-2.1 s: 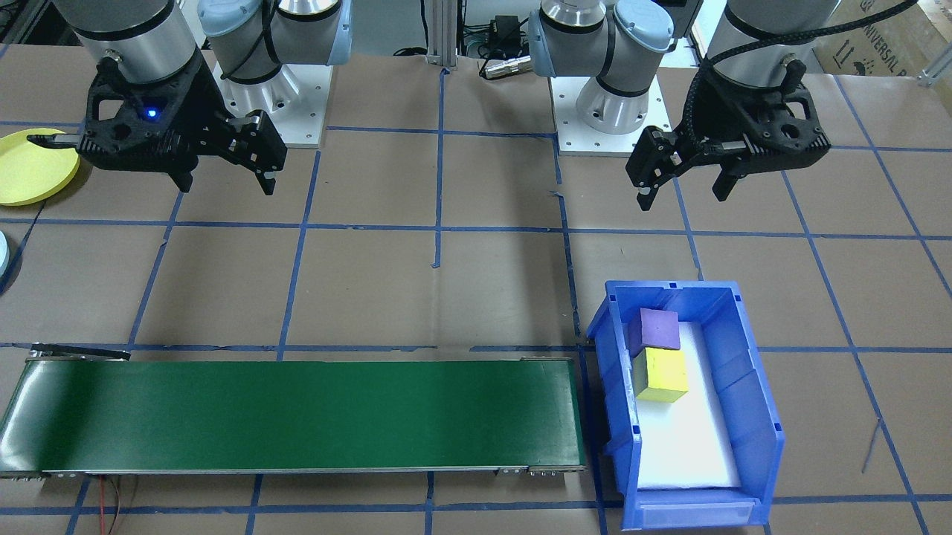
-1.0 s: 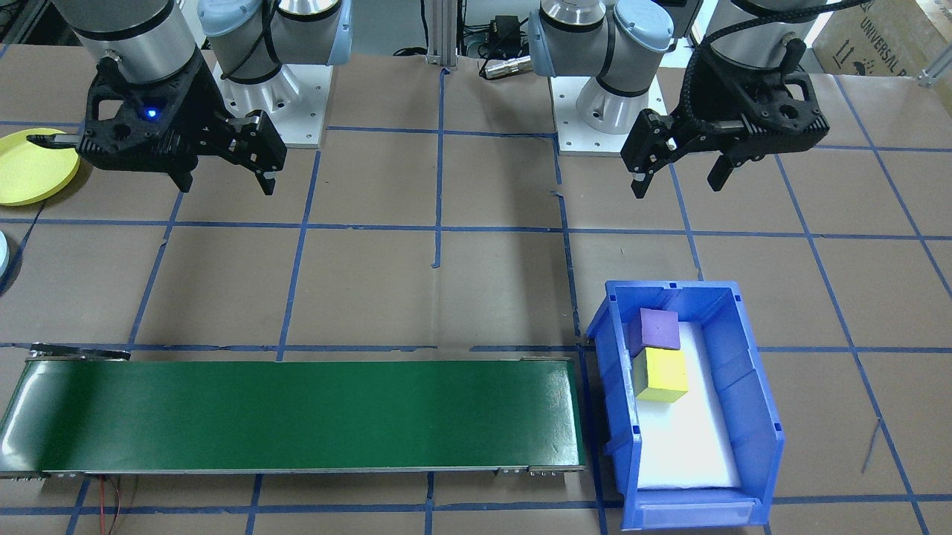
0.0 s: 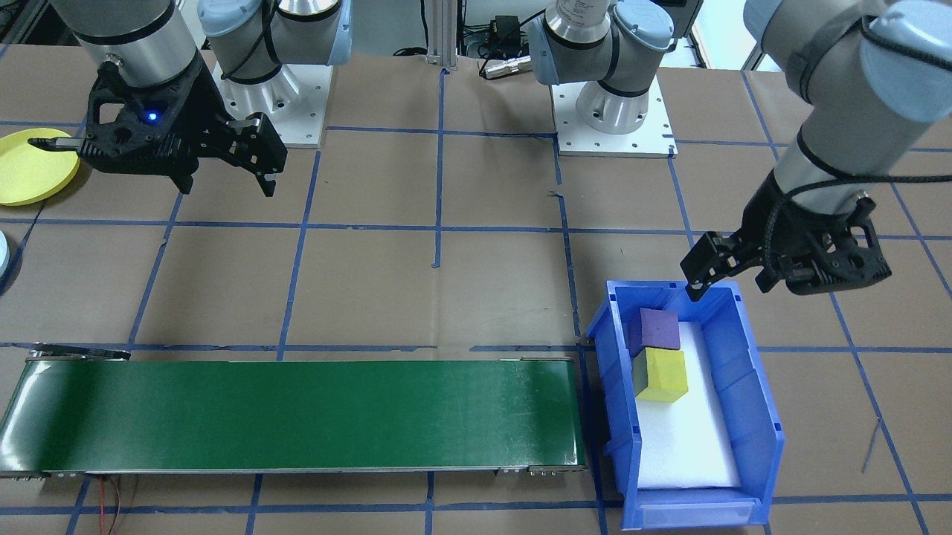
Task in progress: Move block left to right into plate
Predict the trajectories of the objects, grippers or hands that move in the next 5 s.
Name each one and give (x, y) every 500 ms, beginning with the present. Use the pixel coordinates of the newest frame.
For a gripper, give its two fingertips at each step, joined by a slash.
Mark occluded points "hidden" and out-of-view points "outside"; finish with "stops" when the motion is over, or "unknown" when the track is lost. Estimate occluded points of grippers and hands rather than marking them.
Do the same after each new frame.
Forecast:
yellow block: (660, 374) (660, 374) (661, 375) (661, 377) (662, 378) (662, 379) (663, 379) (663, 379) (675, 381) (694, 385) (698, 387)
right gripper: (693, 297)/(765, 290) (676, 332)/(743, 334) (663, 353)/(727, 360) (654, 366)/(714, 375) (645, 380)/(701, 390) (641, 384)/(696, 395) (642, 383)/(695, 394) (642, 382)/(694, 393) (654, 382)/(705, 387) (672, 382)/(725, 379) (675, 381)/(729, 372)

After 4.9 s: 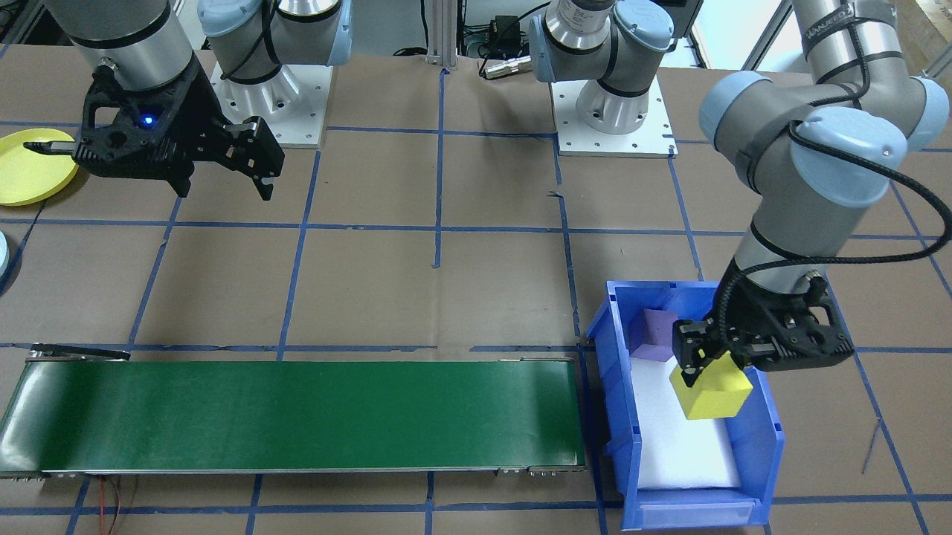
yellow block: (711, 388) (611, 384) (564, 392) (546, 405) (523, 409) (499, 412) (473, 412) (452, 412) (433, 412) (407, 412) (382, 413)
purple block: (654, 333) (654, 333) (654, 333) (654, 333) (654, 333) (654, 333) (654, 333) (655, 334) (658, 335) (689, 342) (707, 350)
left gripper: (183, 196)/(266, 199) (180, 196)/(263, 199) (168, 198)/(251, 201) (145, 201)/(229, 204) (109, 205)/(194, 207) (73, 236)/(159, 236) (40, 322)/(123, 318) (47, 369)/(122, 360) (72, 397)/(137, 382) (84, 402)/(146, 386) (95, 406)/(153, 390)
right gripper: (689, 382)/(742, 372) (589, 375)/(639, 373) (540, 381)/(591, 383) (547, 391)/(603, 395) (626, 393)/(690, 391) (670, 385)/(737, 383) (646, 359)/(705, 365) (636, 348)/(690, 357) (634, 345)/(686, 353) (667, 351)/(719, 350) (688, 358)/(740, 349)

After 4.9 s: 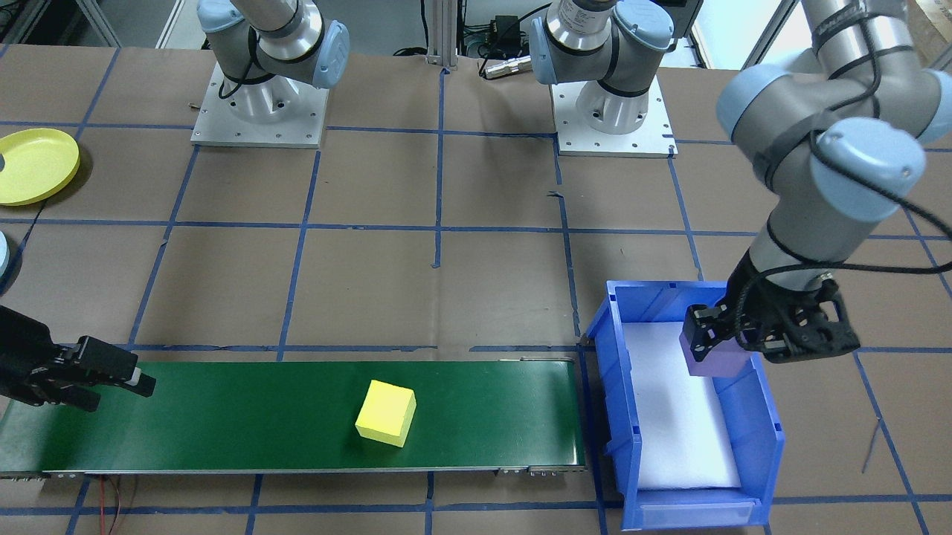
yellow block: (385, 413) (358, 413) (331, 413) (304, 413) (279, 413) (254, 413) (229, 413) (205, 413) (182, 414) (158, 414) (123, 404)
purple block: (716, 348) (653, 362) (591, 377) (538, 389) (512, 396) (487, 400) (463, 400) (439, 400) (416, 400) (394, 401) (370, 401)
left gripper: (95, 406)/(153, 389) (97, 407)/(155, 391) (98, 409)/(156, 393) (101, 410)/(158, 395) (108, 408)/(162, 401) (115, 408)/(165, 406) (120, 411)/(171, 411) (124, 414)/(176, 416) (133, 410)/(173, 419) (143, 404)/(169, 423) (129, 388)/(146, 414)
right gripper: (696, 357)/(748, 346) (632, 369)/(684, 364) (568, 382)/(620, 382) (540, 377)/(594, 379) (612, 323)/(678, 317) (660, 272)/(733, 262) (659, 230)/(731, 220) (658, 188)/(729, 178) (634, 188)/(706, 180) (607, 194)/(680, 189) (595, 200)/(669, 197)

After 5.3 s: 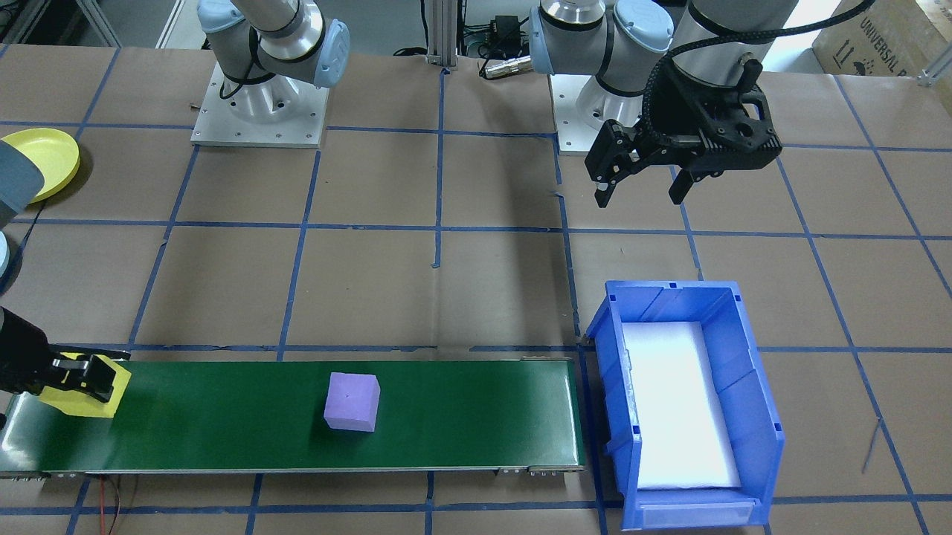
yellow block: (86, 385) (51, 293) (16, 201) (7, 160) (20, 164) (33, 168) stops
purple block: (351, 401) (328, 401) (305, 401) (282, 401) (258, 401) (235, 401) (209, 402) (183, 403) (162, 403) (145, 404) (122, 402)
left gripper: (95, 366)/(110, 395) outside outside outside outside outside outside (86, 407)/(144, 404) (97, 404)/(150, 405) (115, 399)/(161, 405) (123, 392)/(161, 403)
right gripper: (602, 205)/(677, 202) (613, 204)/(688, 199) (624, 203)/(699, 196) stops

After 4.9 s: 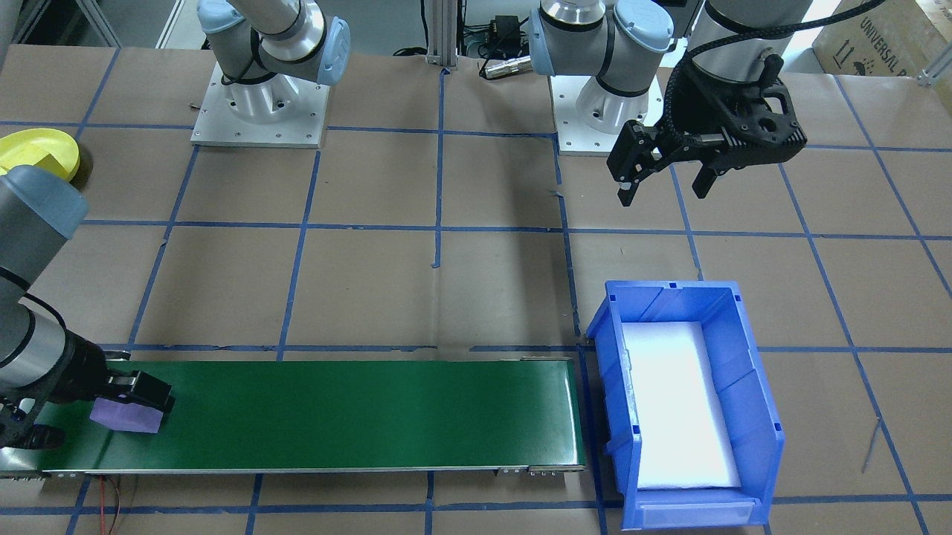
purple block: (129, 404) (75, 391) hidden hidden hidden hidden hidden hidden hidden hidden hidden
left gripper: (131, 395)/(170, 406) (68, 374)/(108, 388) outside outside outside outside (7, 230)/(68, 251) (128, 197)/(201, 203) (243, 166)/(330, 157) (204, 184)/(289, 183) (180, 195)/(265, 198)

